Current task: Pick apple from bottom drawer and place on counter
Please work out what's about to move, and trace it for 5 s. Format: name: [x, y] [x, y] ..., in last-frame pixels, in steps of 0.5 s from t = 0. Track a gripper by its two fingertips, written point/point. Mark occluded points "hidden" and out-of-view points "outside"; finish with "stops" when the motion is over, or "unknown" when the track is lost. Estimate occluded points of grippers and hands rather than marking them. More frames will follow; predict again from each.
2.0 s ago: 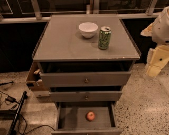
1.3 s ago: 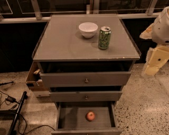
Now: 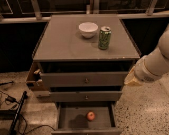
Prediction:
robot gripper with yellow fingers: [125, 84]/[125, 80] [122, 89]/[123, 86] [118, 96]/[118, 93] [113, 103]/[113, 100] [108, 110]/[109, 108] [108, 112]/[108, 109] [106, 114]/[107, 112] [104, 116]/[104, 114] [102, 118]/[102, 115] [100, 119]/[101, 117] [98, 121]/[99, 116]

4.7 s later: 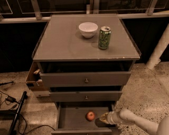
red apple: [91, 116] [91, 116] [91, 116] [91, 116] [91, 116] [91, 116] [91, 116] [91, 115] [92, 116] [93, 115] [92, 112]
robot gripper with yellow fingers: [100, 120]/[100, 117] [97, 122]/[99, 115] [95, 124]/[97, 114] [93, 126]/[97, 110] [91, 124]/[95, 109] [90, 123]/[93, 109] [88, 121]/[91, 110] [88, 121]/[91, 110] [90, 121]/[92, 110] [91, 121]/[93, 109] [90, 118]/[92, 107]

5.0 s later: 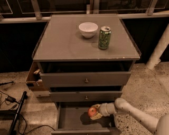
red apple: [92, 112] [92, 106] [92, 100] [92, 95] [93, 94] [92, 90] [90, 79] [88, 69] [83, 64] [76, 56] [68, 49]
robot gripper with yellow fingers: [90, 118]/[92, 107] [90, 112]/[92, 100] [90, 106]/[91, 93] [90, 101]/[91, 88] [90, 100]/[92, 87] [89, 97]/[91, 83] [86, 87]/[89, 71] [84, 79]/[87, 60] [79, 73]/[82, 55] [72, 65]/[75, 48] [64, 57]/[68, 42]

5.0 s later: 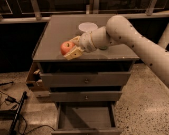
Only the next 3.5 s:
red apple: [68, 49] [63, 48] [62, 47] stops
robot gripper with yellow fingers: [64, 57]/[68, 42] [60, 55]/[64, 41] [58, 54]/[63, 41] stops

